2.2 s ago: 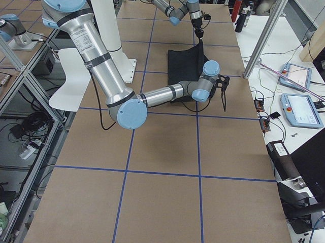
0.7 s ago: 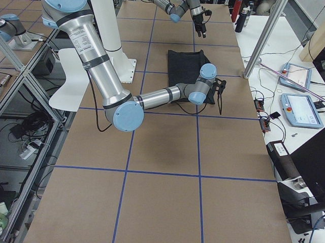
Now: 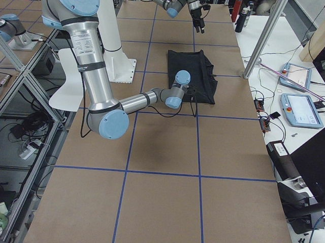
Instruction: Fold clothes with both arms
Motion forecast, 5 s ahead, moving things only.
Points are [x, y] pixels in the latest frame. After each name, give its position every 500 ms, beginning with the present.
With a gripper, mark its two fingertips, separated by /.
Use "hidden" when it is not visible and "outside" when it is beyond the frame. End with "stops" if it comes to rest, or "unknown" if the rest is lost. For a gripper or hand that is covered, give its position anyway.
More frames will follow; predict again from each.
black garment: [191, 77] [191, 77] [190, 77] [190, 77] [183, 75] [176, 74] [170, 72] stops
robot's left gripper: [198, 33]/[202, 34] [198, 33]/[202, 33] [198, 33]/[202, 33] [198, 33]/[202, 33] [198, 31]/[202, 32] [196, 30]/[200, 31] [194, 32]/[198, 33] [186, 39]/[190, 41] [181, 42]/[185, 45] [181, 44]/[185, 47] [179, 46]/[182, 49]
robot's right gripper: [180, 89]/[176, 100] [175, 91]/[171, 102] [174, 93]/[171, 101] [170, 94]/[170, 94] [154, 80]/[154, 81] [139, 66]/[139, 67] [134, 63]/[134, 64] [154, 59]/[152, 68] [171, 57]/[167, 69] [174, 57]/[170, 70] [174, 58]/[170, 71]

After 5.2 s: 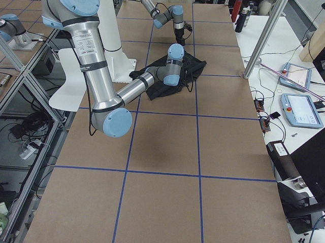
black garment: [170, 72] [170, 72] [170, 72] [173, 71] [178, 71] [183, 71] [185, 72] stops
robot's left gripper: [178, 46]/[182, 50] [179, 48]/[182, 51] [180, 49]/[181, 49] [188, 46]/[188, 46] [199, 48]/[199, 48] [209, 52]/[210, 52] [216, 55]/[216, 55] [218, 55]/[218, 55] [220, 53]/[222, 54] [218, 47]/[223, 49] [208, 38]/[211, 40]
robot's right gripper: [174, 59]/[170, 71] [175, 59]/[170, 71] [175, 60]/[170, 72] [175, 61]/[171, 74] [176, 63]/[172, 75] [178, 66]/[173, 79] stops

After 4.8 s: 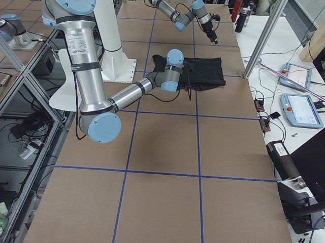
robot's left gripper: [213, 43]/[217, 45] [204, 35]/[207, 37] [201, 33]/[204, 35] stops
robot's right gripper: [179, 67]/[175, 79] [175, 68]/[173, 80] [164, 68]/[164, 77] [156, 71]/[158, 79] [153, 75]/[155, 82] [151, 78]/[154, 85] [151, 79]/[154, 85] [152, 80]/[155, 87] [154, 82]/[156, 89] [156, 84]/[158, 91] [158, 81]/[160, 88]

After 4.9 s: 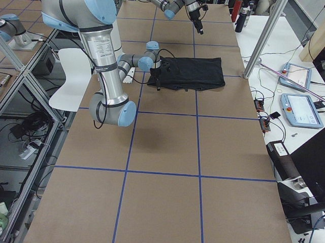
robot's right gripper: [157, 82]/[159, 89] [162, 76]/[164, 84] [167, 76]/[170, 83] [169, 77]/[172, 84] [170, 80]/[173, 86] [171, 80]/[174, 86] [169, 79]/[172, 86] [168, 81]/[171, 87] [170, 83]/[173, 89] [172, 87]/[175, 94] [175, 82]/[178, 89]

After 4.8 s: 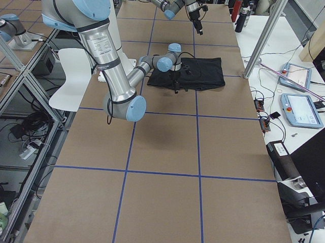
robot's right gripper: [173, 86]/[176, 93] [177, 78]/[180, 85] [180, 76]/[183, 84] [179, 82]/[182, 89] [179, 84]/[182, 91] [181, 85]/[183, 93] [182, 86]/[185, 94] [185, 81]/[188, 89] [193, 78]/[195, 86] [195, 79]/[197, 87] [195, 82]/[198, 90]

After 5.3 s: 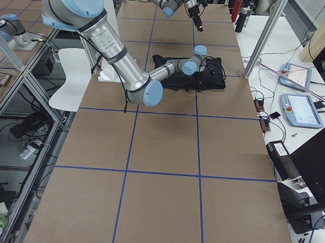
robot's left gripper: [199, 31]/[201, 32] [199, 31]/[201, 32] [199, 31]/[201, 32] [198, 32]/[200, 33] [185, 39]/[188, 39] [169, 44]/[173, 43] [160, 50]/[163, 49] [156, 53]/[159, 54] [154, 55]/[157, 56] [154, 56]/[157, 58] [154, 58]/[156, 59]
robot's right gripper: [196, 83]/[198, 91] [198, 84]/[200, 93] [199, 86]/[202, 94] [200, 82]/[203, 91] [194, 74]/[195, 84] [184, 68]/[183, 79] [179, 67]/[178, 79] stops

